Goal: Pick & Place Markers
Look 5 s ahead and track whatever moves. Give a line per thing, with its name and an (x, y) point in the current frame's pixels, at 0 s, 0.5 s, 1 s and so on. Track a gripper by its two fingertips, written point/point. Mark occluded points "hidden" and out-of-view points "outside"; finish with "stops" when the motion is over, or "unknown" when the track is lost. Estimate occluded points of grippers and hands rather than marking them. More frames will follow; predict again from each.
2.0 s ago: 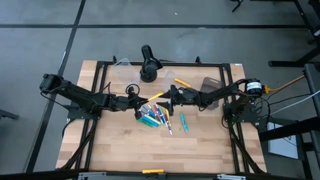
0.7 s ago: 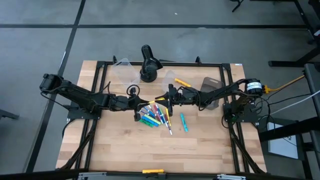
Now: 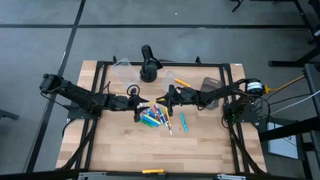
thin yellow marker: (155, 102) (167, 100) (183, 102) hidden hidden hidden hidden hidden hidden hidden hidden
robot's left gripper: (150, 102)/(151, 107) (148, 99)/(149, 106) (144, 95)/(145, 102) (144, 96)/(144, 102) (144, 96)/(144, 102) (143, 96)/(144, 102) (143, 96)/(144, 102) (143, 96)/(144, 102) (143, 96)/(144, 103) (143, 97)/(144, 103) (144, 100)/(144, 106)
robot's right gripper: (156, 100)/(156, 99) (166, 100)/(166, 98) (182, 100)/(183, 99) (196, 95)/(197, 94) (210, 74)/(211, 73) (210, 84)/(211, 83) (208, 88)/(210, 87) (206, 88)/(209, 87) (203, 94)/(206, 92) (197, 89)/(200, 87) (187, 95)/(189, 93)

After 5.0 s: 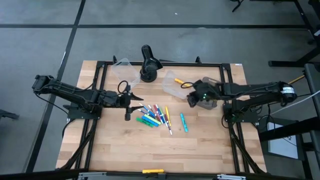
thin yellow marker: (168, 116) (168, 116) (168, 116) (168, 116) (169, 116) (170, 115) (172, 113) (174, 112) (173, 111) (170, 110) (166, 110)
robot's left gripper: (144, 100)/(144, 106) (143, 100)/(143, 106) (143, 101)/(143, 108) (142, 101)/(142, 107) (142, 101)/(142, 107) (142, 101)/(142, 107) (142, 101)/(142, 107) (142, 101)/(142, 107) (146, 105)/(146, 111) (147, 107)/(147, 112) (150, 107)/(150, 113)
robot's right gripper: (187, 95)/(189, 93) (172, 106)/(173, 104) (165, 115)/(166, 112) (165, 111)/(167, 109) (164, 110)/(168, 106) (165, 111)/(170, 107) (169, 109)/(171, 107) (170, 110)/(171, 109) (168, 108)/(168, 107) (164, 108)/(164, 107) (162, 107)/(162, 106)

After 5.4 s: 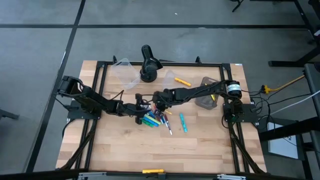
thin yellow marker: (163, 109) (161, 109) (160, 110) (160, 110) (159, 110) (162, 110) (168, 108) (178, 105) (189, 100) (199, 97) (206, 94)
robot's left gripper: (152, 104)/(151, 110) (152, 102)/(151, 106) (154, 105)/(152, 108) (153, 103)/(152, 106) (153, 103)/(152, 106) (153, 104)/(152, 108) (148, 103)/(148, 108) (144, 100)/(145, 105) (139, 96)/(140, 102) stops
robot's right gripper: (157, 107)/(157, 106) (155, 107)/(156, 106) (154, 108)/(154, 106) (153, 108)/(154, 107) (153, 108)/(154, 107) (155, 108)/(155, 107) (162, 108)/(162, 107) (171, 101)/(172, 100) (187, 93)/(188, 91) (199, 84)/(200, 83) (206, 84)/(208, 83)

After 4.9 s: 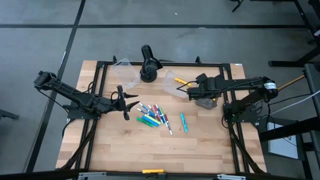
robot's left gripper: (139, 96)/(140, 101) (139, 96)/(140, 101) (139, 97)/(140, 102) (137, 96)/(139, 101) (131, 94)/(132, 100) (128, 99)/(128, 104) (127, 101)/(126, 106) (127, 98)/(127, 103) stops
robot's right gripper: (205, 84)/(207, 83) (208, 86)/(210, 85) (207, 85)/(209, 84) (207, 85)/(209, 84) (205, 87)/(210, 86) (201, 88)/(206, 86) (187, 93)/(191, 91) (182, 102)/(185, 100) (180, 107)/(183, 103) stops

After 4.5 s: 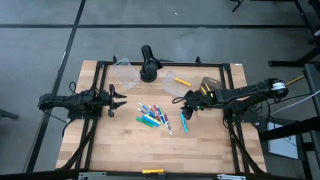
teal highlighter: (183, 122) (183, 122) (183, 122) (183, 122) (183, 122) (184, 122) (184, 122) (185, 121) (185, 120) (180, 118) (171, 115)
robot's right gripper: (181, 108)/(184, 104) (180, 106)/(183, 102) (180, 115)/(182, 111) (182, 112)/(184, 108) (179, 115)/(182, 111) (180, 120)/(183, 116) (181, 121)/(184, 117) (182, 120)/(184, 118) (181, 118)/(182, 117) (172, 115)/(173, 113) (163, 111)/(164, 109)

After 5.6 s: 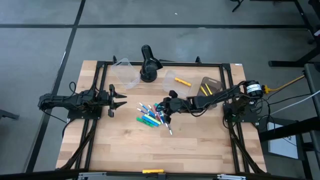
teal highlighter: (161, 111) (160, 106) (166, 96) (170, 87) hidden hidden hidden (178, 84) (178, 83) hidden (178, 82)
robot's right gripper: (158, 107)/(159, 105) (158, 100)/(159, 98) (163, 91)/(164, 89) (169, 82)/(169, 79) (174, 74)/(175, 72) (177, 80)/(177, 78) (176, 83)/(176, 81) (176, 82)/(177, 79) (170, 81)/(172, 78) (163, 89)/(165, 85) (160, 107)/(160, 102)

